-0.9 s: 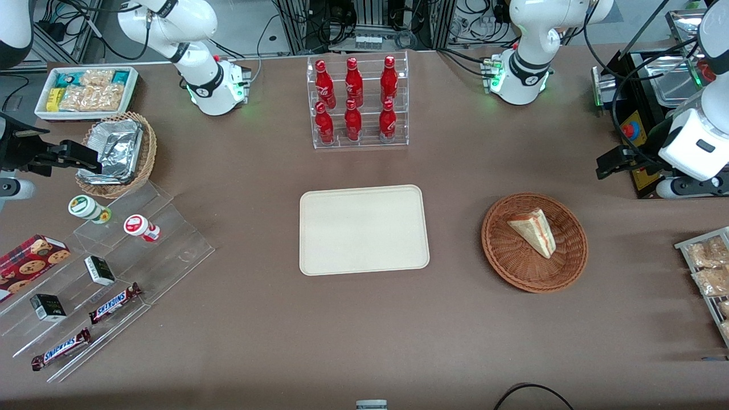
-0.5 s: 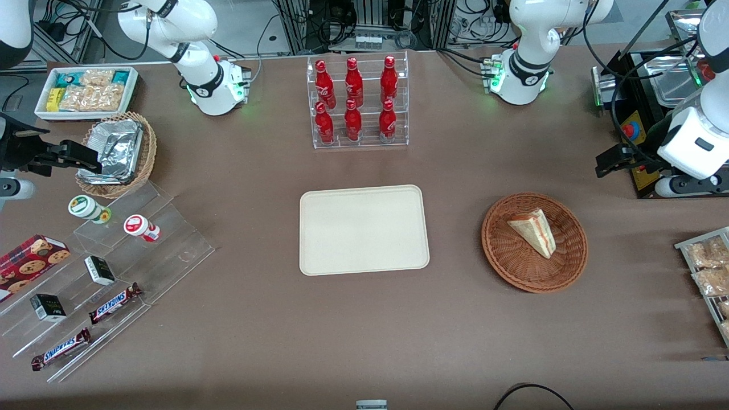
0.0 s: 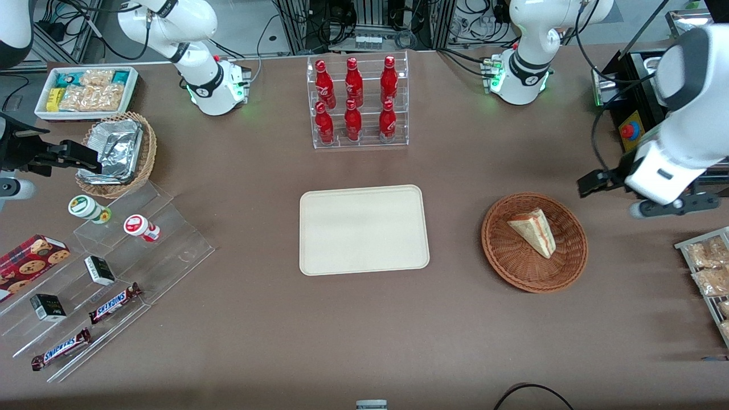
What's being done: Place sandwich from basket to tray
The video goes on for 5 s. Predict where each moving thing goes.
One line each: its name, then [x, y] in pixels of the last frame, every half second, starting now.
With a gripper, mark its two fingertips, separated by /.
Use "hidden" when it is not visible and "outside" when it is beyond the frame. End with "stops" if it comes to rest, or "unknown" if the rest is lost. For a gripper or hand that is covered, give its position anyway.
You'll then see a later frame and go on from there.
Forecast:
triangular sandwich: [534, 231] [534, 231] [534, 231] [534, 231] [534, 233] [541, 225] [482, 225] [416, 226] [380, 229] [364, 224] [363, 222]
gripper: [581, 194]/[622, 188] [542, 221]/[573, 209] [531, 220]/[560, 207] [522, 229]/[547, 217] [529, 228]/[540, 223] [543, 213]/[548, 211] [477, 209]/[483, 208] [410, 208]/[416, 208] [374, 215]/[379, 215] [359, 212]/[364, 213] [361, 211]/[366, 212]

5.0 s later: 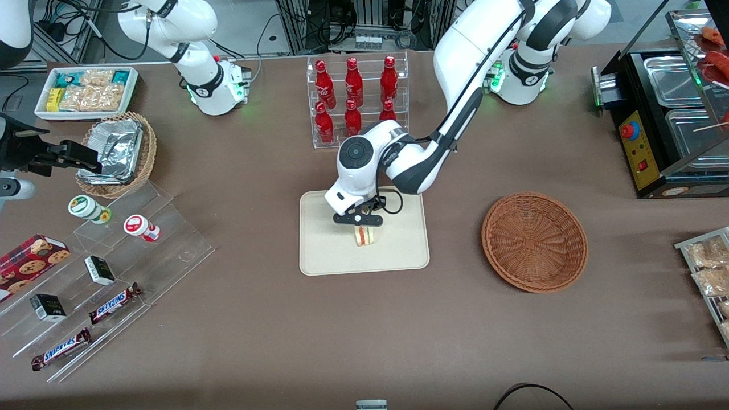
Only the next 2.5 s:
gripper: [361, 211]/[365, 212] [358, 213]/[378, 213] [399, 209]/[435, 201] [500, 192]/[542, 187] [584, 163]/[630, 164] [593, 161]/[640, 162]

